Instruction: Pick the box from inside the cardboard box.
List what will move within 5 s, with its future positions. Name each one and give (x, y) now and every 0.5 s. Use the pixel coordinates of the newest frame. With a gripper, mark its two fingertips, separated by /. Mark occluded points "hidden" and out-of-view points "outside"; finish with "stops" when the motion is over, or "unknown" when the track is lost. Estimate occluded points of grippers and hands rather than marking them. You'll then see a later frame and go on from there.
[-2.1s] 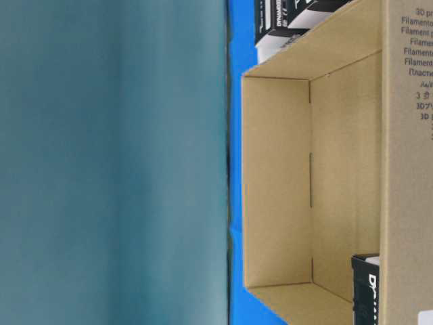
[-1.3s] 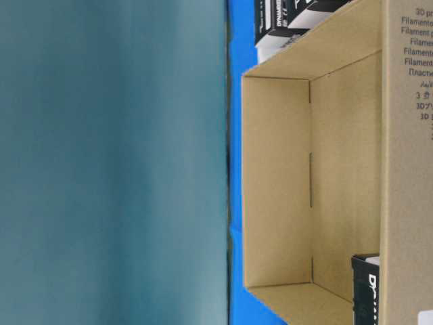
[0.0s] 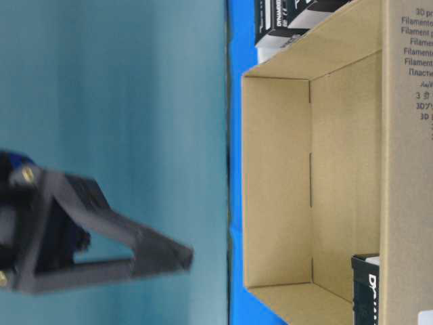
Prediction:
small black Dynamixel box: (399, 303) (399, 303) (399, 303) (399, 303) (399, 303) (394, 301) (363, 289) (334, 278) (329, 275) stops
black robot gripper: (191, 259)/(188, 255) (226, 310)/(223, 304) (263, 313)/(262, 291) (341, 324)/(320, 294) (395, 324)/(370, 294) (390, 323)/(367, 291) (350, 311)/(333, 275) (313, 294)/(300, 263) (280, 289)/(270, 258) (128, 276)/(139, 255) (54, 246)/(53, 243)

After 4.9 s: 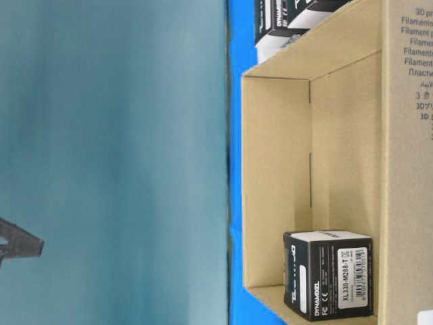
small black Dynamixel box: (329, 275) (329, 275) (329, 275) (329, 275) (329, 275) (326, 273) (249, 267) hidden hidden hidden hidden
black robot gripper: (43, 247)/(41, 244) (116, 240)/(119, 233) (249, 257)/(245, 254) (308, 271)/(298, 264) (354, 282)/(325, 265) (357, 278)/(327, 261) (269, 271)/(249, 256) outside outside outside outside

